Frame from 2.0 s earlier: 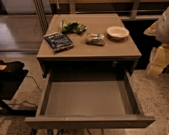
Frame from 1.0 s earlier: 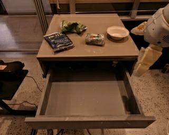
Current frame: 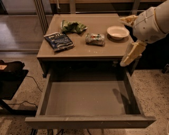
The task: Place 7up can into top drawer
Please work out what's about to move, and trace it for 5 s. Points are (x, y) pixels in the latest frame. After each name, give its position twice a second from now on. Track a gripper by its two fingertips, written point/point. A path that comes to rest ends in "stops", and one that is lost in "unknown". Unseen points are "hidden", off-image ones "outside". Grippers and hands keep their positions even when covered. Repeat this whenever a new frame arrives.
robot gripper: (121, 65)/(118, 20) (116, 57)/(114, 16) (111, 50)/(110, 15) (106, 48)/(105, 18) (102, 49)/(102, 21) (99, 49)/(99, 23) (96, 51)/(96, 26) (95, 51)/(95, 29) (94, 48)/(94, 31) (93, 46)/(93, 33) (93, 45)/(93, 34)

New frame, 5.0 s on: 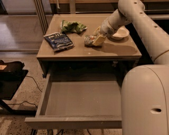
silver 7up can: (94, 41) (96, 42) (100, 42) (106, 47) (108, 57) (107, 69) (103, 80) (102, 81) (100, 84) stops
robot gripper: (93, 45)/(93, 34) (95, 45)/(94, 34) (99, 46)/(98, 35) (104, 52)/(104, 39) (107, 62)/(107, 49) (106, 74)/(106, 62) (102, 85)/(103, 74) (100, 86)/(101, 75) (98, 89)/(100, 78) (97, 90)/(99, 80) (97, 90)/(99, 80)

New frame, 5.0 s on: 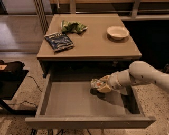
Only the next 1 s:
silver 7up can: (100, 85) (101, 88) (102, 90)
robot gripper: (97, 90)/(99, 80) (98, 95)/(101, 76) (98, 100)/(104, 73)

